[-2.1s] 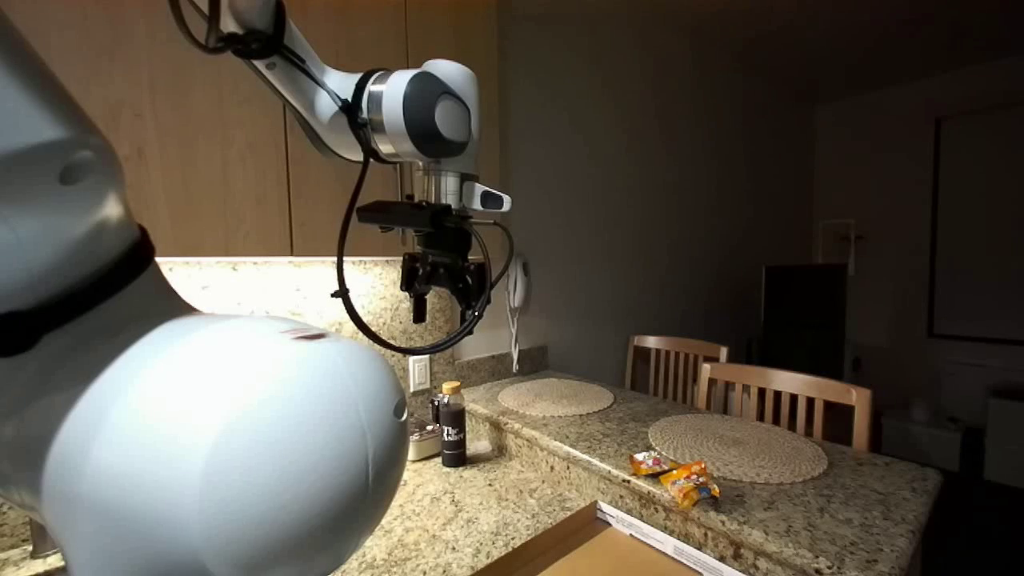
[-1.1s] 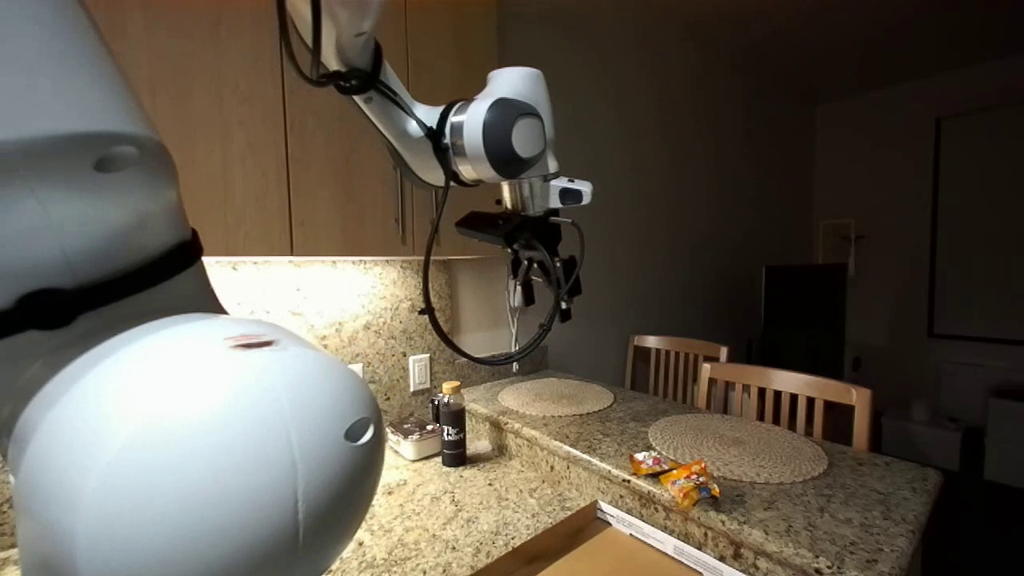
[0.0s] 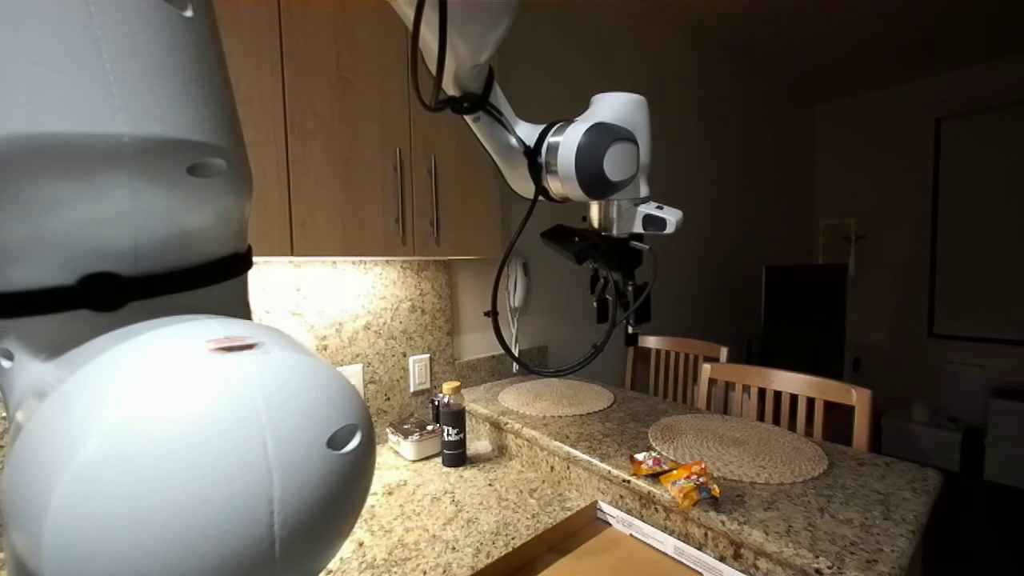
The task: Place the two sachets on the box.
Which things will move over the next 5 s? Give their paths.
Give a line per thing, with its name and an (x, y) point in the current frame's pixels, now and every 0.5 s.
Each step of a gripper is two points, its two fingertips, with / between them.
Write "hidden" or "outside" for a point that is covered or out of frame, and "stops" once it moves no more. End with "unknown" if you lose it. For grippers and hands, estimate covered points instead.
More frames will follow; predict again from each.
gripper: (629, 345)/(604, 325) (669, 359)/(649, 333) (680, 406)/(670, 377) (680, 410)/(669, 381) (682, 435)/(674, 411) (698, 470)/(693, 449) (690, 480)/(689, 464) (694, 479)/(697, 459) (702, 486)/(710, 466) (708, 496)/(715, 483) (722, 488)/(724, 484)

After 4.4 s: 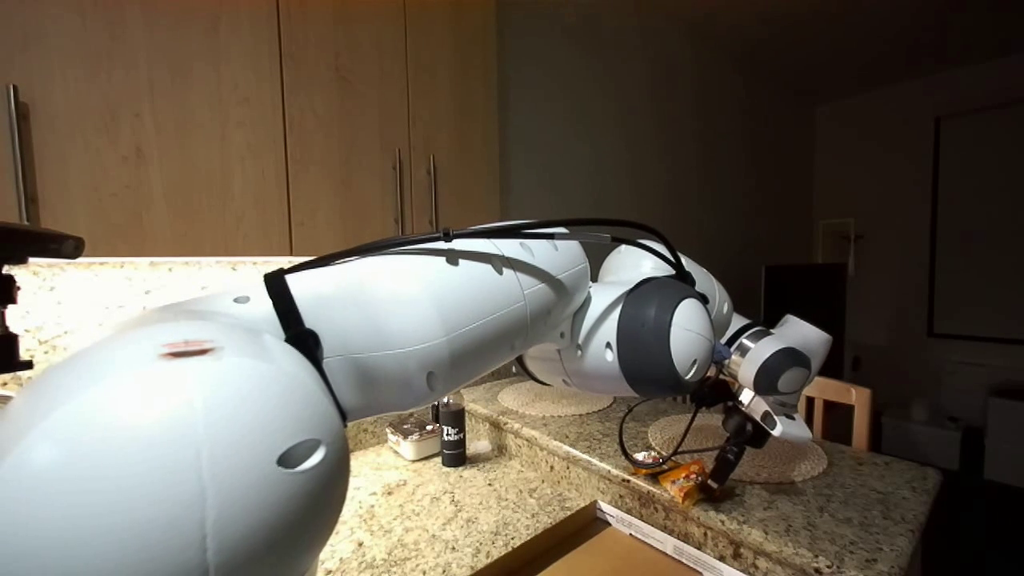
orange snack sachet: (685, 482) (682, 484) (683, 488) (683, 488) (681, 488) (677, 488) (677, 486) (668, 506) (649, 550) (638, 574) (638, 574)
gripper: (707, 496)/(715, 481) (719, 490)/(721, 484) (719, 485)/(719, 485) (718, 486)/(722, 478) (711, 477)/(717, 459) (695, 482)/(698, 470) (697, 486)/(698, 483) (696, 487)/(696, 485) (670, 515)/(670, 515) (675, 497)/(670, 495) (659, 457)/(648, 446)

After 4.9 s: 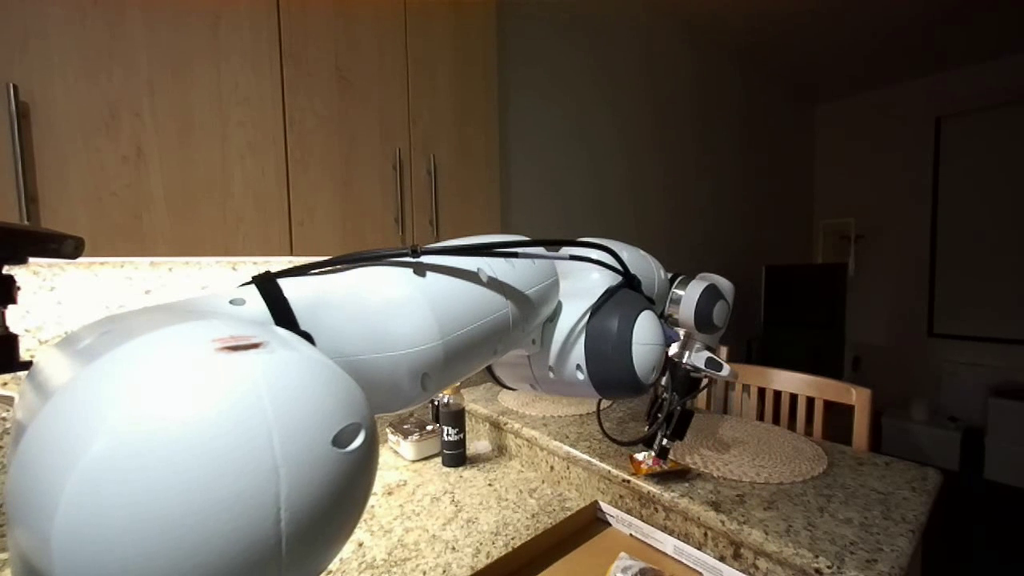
orange and white snack sachet: (654, 464) (654, 464) (656, 464) (659, 463) (668, 464) (665, 463) (663, 466) (659, 487) (645, 515) hidden hidden
gripper: (662, 460)/(650, 451) (651, 448)/(648, 428) (649, 453)/(646, 433) (648, 465)/(646, 444) (661, 469)/(660, 450) (658, 470)/(657, 461) (656, 468)/(655, 467) (648, 485)/(647, 484) (646, 485)/(630, 488) (655, 453)/(627, 456) (684, 425)/(658, 416)

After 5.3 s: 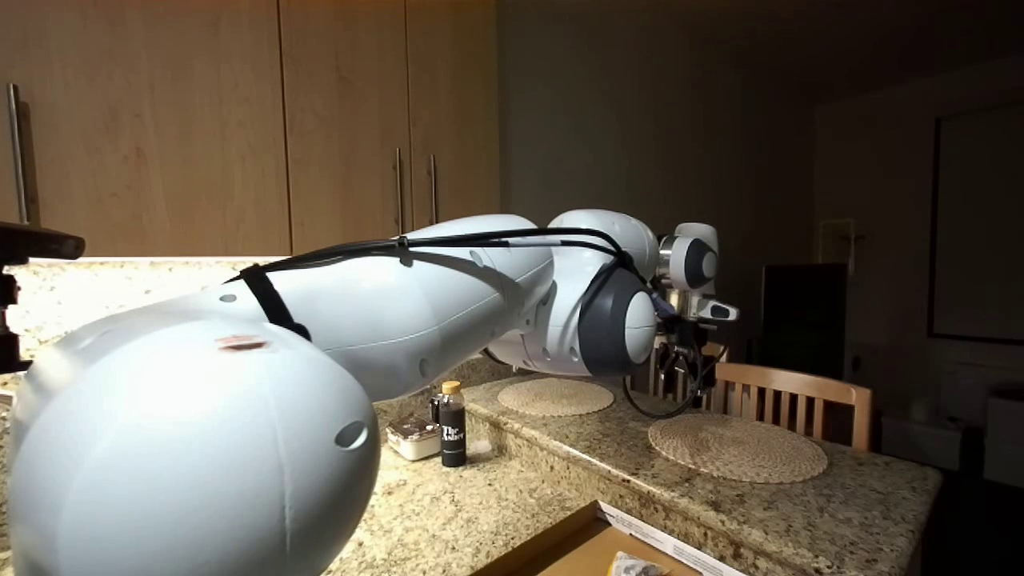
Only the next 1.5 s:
gripper: (696, 407)/(671, 394) (709, 383)/(680, 368) (712, 375)/(678, 365) (712, 374)/(678, 365)

